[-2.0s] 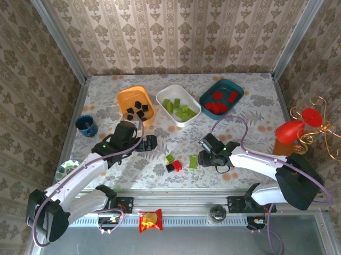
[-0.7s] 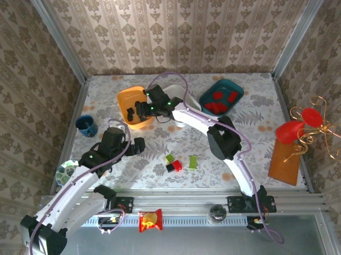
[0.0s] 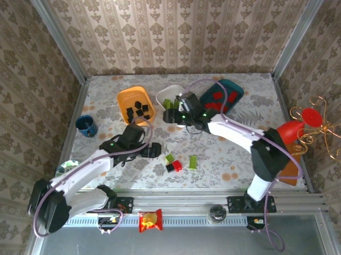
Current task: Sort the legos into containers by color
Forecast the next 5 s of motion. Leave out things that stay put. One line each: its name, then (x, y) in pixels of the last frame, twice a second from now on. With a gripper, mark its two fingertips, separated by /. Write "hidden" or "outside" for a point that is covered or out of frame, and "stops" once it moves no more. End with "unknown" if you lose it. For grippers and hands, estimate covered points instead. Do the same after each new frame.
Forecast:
small green lego brick: (169, 158) (169, 158) hidden hidden hidden (174, 109) hidden (174, 110) stops
robot's left gripper: (142, 148)/(158, 149) (160, 150)/(174, 155) (161, 153)/(172, 157) (161, 154)/(167, 156) (171, 111)/(176, 112) (176, 98)/(184, 99) (169, 90)/(185, 92) (148, 121)/(167, 124) (138, 138)/(157, 140) (142, 142)/(159, 144) (148, 149)/(163, 153)
robot's right gripper: (166, 116)/(177, 117) (187, 131)/(199, 132) (191, 130)/(202, 132) (192, 130)/(204, 132) (197, 133)/(209, 136) (197, 142)/(209, 145) (192, 155)/(203, 157) (188, 159)/(199, 159) (192, 161)/(198, 160) (185, 118)/(190, 118) (174, 101)/(183, 102)

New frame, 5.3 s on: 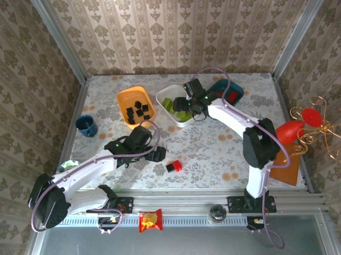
black lego brick: (170, 168) (170, 167) (170, 167) (172, 165) (178, 162) (180, 165) stops
robot's left gripper: (146, 148)/(162, 152) (138, 143)/(157, 146) (136, 145)/(155, 147) (136, 145)/(155, 147) (139, 145)/(157, 147) (139, 145)/(157, 148) (140, 145)/(158, 147) (140, 145)/(158, 147) (143, 145)/(160, 148) (144, 146)/(162, 149) (152, 148)/(169, 153)
robot's right gripper: (176, 107)/(189, 108) (176, 151)/(187, 148) (174, 168)/(184, 164) (178, 166)/(183, 164) (182, 163)/(189, 161) (183, 165)/(192, 163) (183, 164)/(194, 161) (189, 163)/(198, 161) (191, 159)/(197, 158) (215, 104)/(221, 106) (213, 101)/(224, 104)

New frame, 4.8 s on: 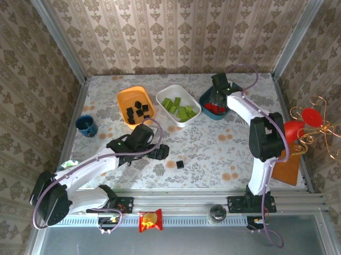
black lego brick: (180, 165) (180, 165) hidden hidden hidden hidden (137, 119) stops
robot's left gripper: (148, 146)/(166, 150) (161, 150)/(176, 157) (174, 158)/(186, 168) (174, 162)/(181, 168) (171, 155)/(176, 159) (136, 113)/(143, 113) (128, 106)/(145, 104) (117, 114)/(136, 112) (103, 124)/(123, 120) (96, 126)/(114, 123) (100, 123)/(118, 122)
robot's right gripper: (216, 100)/(221, 101) (213, 102)/(226, 106) (212, 115)/(226, 118) (213, 114)/(227, 117) (213, 114)/(227, 118) (214, 116)/(228, 121) (215, 117)/(230, 122) (219, 124)/(237, 130) (227, 128)/(243, 137) (231, 124)/(247, 133) (231, 121)/(250, 127)

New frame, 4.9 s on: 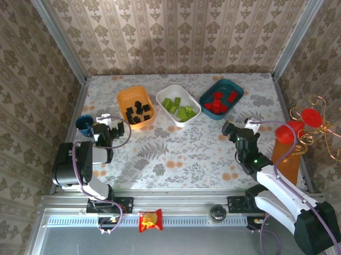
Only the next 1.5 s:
robot's right gripper: (230, 122)/(248, 129) (236, 119)/(256, 123) (233, 117)/(252, 120) (232, 117)/(250, 119)

